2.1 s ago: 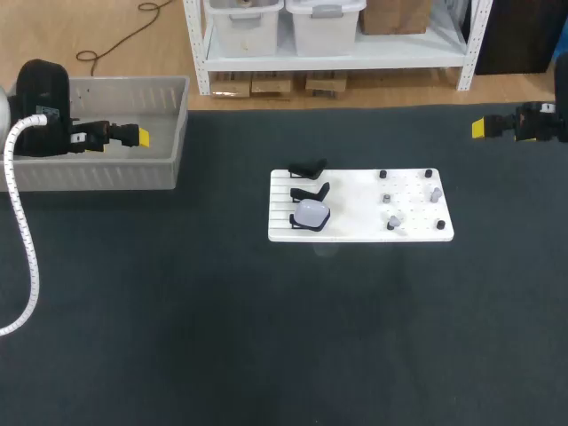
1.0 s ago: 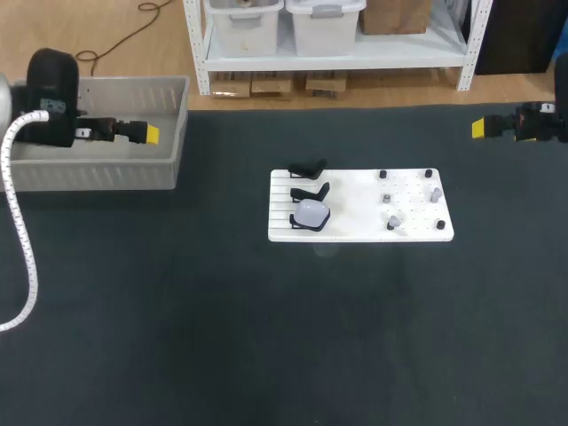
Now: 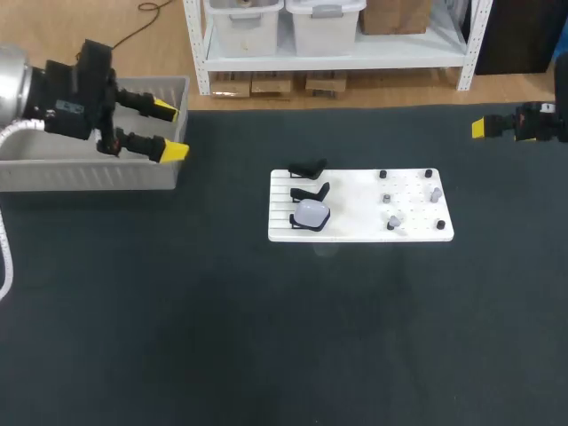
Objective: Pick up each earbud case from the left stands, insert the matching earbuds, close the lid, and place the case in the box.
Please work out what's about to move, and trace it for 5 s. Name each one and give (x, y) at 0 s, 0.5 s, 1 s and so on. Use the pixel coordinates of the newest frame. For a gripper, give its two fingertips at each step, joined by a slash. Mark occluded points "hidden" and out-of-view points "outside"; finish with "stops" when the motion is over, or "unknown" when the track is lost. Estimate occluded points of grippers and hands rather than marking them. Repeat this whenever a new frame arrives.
robot's left gripper: (176, 118)/(184, 152) (208, 145)/(205, 185) (242, 167)/(238, 206) (268, 178)/(265, 219) (280, 193)/(274, 233) (290, 197)/(285, 235) (298, 201)/(295, 230) (301, 204)/(299, 230) (305, 205)/(304, 229) (306, 206)/(306, 224) (307, 207)/(307, 223)

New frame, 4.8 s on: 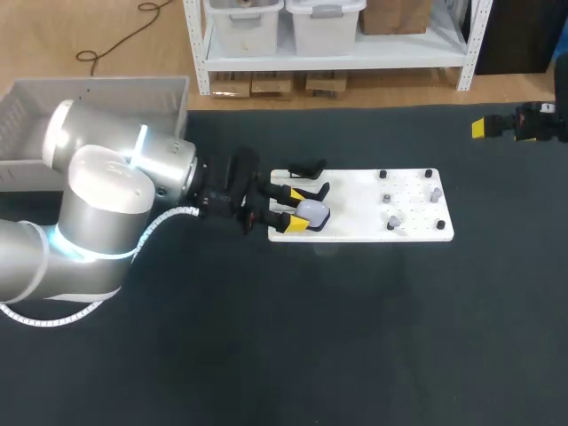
lavender earbud case: (311, 213) (311, 214) (303, 181) (294, 155) (290, 151) (292, 152) (296, 160) stops
robot's left gripper: (306, 207)/(306, 224) (309, 212)/(309, 222) (305, 196)/(305, 205) (293, 153)/(292, 163) (290, 151)/(289, 162) (291, 151)/(290, 162) (296, 158)/(296, 169) stops
robot's right gripper: (476, 133)/(516, 136) (476, 133)/(516, 136) (476, 133)/(516, 136) (476, 133)/(516, 136) (476, 133)/(516, 136) (474, 132)/(513, 134) (443, 154)/(482, 149) (408, 178)/(448, 170) (357, 184)/(399, 172) (317, 173)/(360, 157) (304, 170)/(347, 155)

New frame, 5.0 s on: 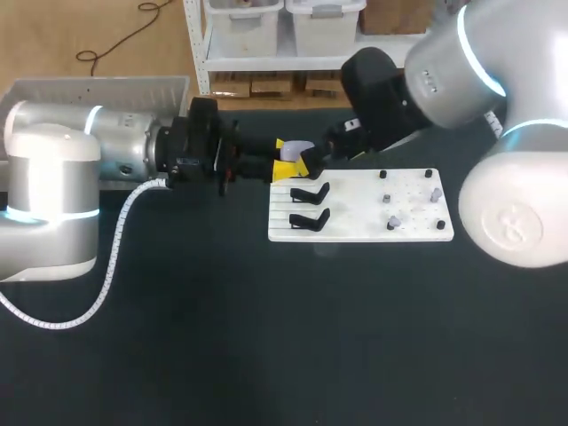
robot's right gripper: (304, 170)/(347, 155) (299, 166)/(342, 152) (300, 150)/(343, 138) (344, 135)/(384, 112) (407, 154)/(456, 136) (425, 185)/(479, 168) (426, 195)/(462, 183) (430, 199)/(454, 191) (430, 197)/(449, 190) stops

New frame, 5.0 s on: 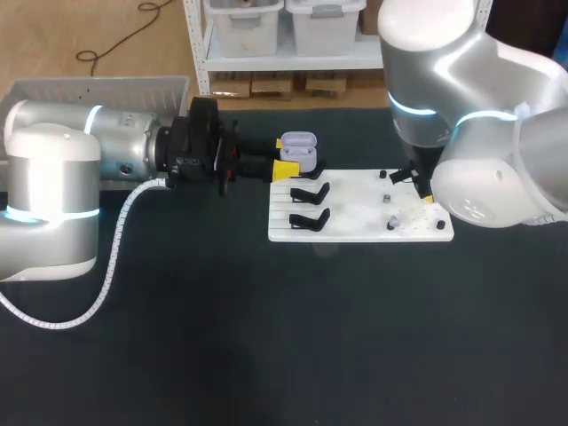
lavender earbud case: (299, 154) (299, 154) (299, 154) (299, 154) (299, 154) (299, 154) (299, 154) (299, 154) (300, 154) (308, 158) (316, 162)
lavender earbud: hidden hidden hidden hidden (424, 173) (405, 163) (382, 156) (361, 146) (352, 142) (342, 146) (335, 148)
robot's left gripper: (299, 156)/(298, 166) (299, 156)/(298, 166) (299, 156)/(298, 166) (299, 156)/(298, 166) (299, 156)/(298, 166) (299, 156)/(298, 166) (299, 156)/(298, 166) (299, 156)/(298, 166) (300, 156)/(299, 167) (306, 160)/(305, 171) (317, 164)/(316, 175)
robot's right gripper: (434, 198)/(446, 193) (433, 199)/(447, 193) (435, 196)/(444, 193) (435, 186)/(445, 183) (414, 168)/(426, 166) (402, 167)/(414, 164) (380, 158)/(392, 158) (360, 148)/(371, 150) (350, 143)/(361, 144) (338, 144)/(349, 146) (338, 147)/(348, 150)

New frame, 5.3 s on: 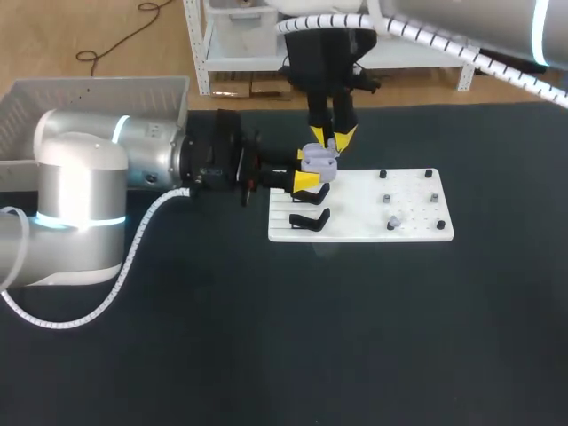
lavender earbud case: (319, 163) (319, 164) (319, 165) (319, 165) (319, 165) (319, 165) (319, 165) (312, 159) (304, 155) stops
lavender earbud: (333, 147) (329, 148) (325, 153) (323, 159) (322, 160) (324, 160) (326, 164) (319, 159) (312, 155) stops
robot's left gripper: (320, 166)/(319, 177) (320, 167)/(319, 178) (319, 167)/(318, 178) (319, 168)/(318, 179) (319, 168)/(318, 179) (319, 168)/(318, 179) (319, 167)/(317, 179) (318, 167)/(317, 179) (302, 156)/(301, 167) stops
robot's right gripper: (332, 147)/(342, 150) (329, 148)/(339, 151) (325, 152)/(335, 155) (324, 159)/(334, 161) (323, 160)/(333, 162) (325, 159)/(335, 161) (312, 154)/(340, 160) (335, 145)/(364, 151) (355, 180)/(415, 197) (362, 169)/(423, 198) (371, 161)/(433, 187)

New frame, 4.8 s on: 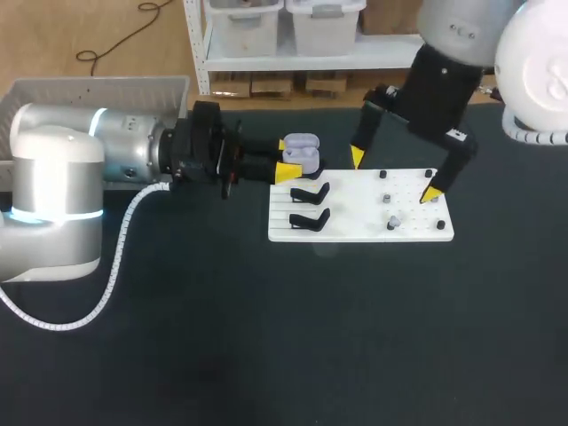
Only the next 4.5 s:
robot's right gripper: (363, 169)/(423, 200) (375, 172)/(440, 185) (374, 190)/(438, 201) (386, 198)/(432, 205) (392, 207)/(420, 209) (389, 220)/(413, 222) (391, 221)/(412, 224) (391, 224)/(408, 226) (391, 223)/(404, 225) (393, 225)/(402, 226)

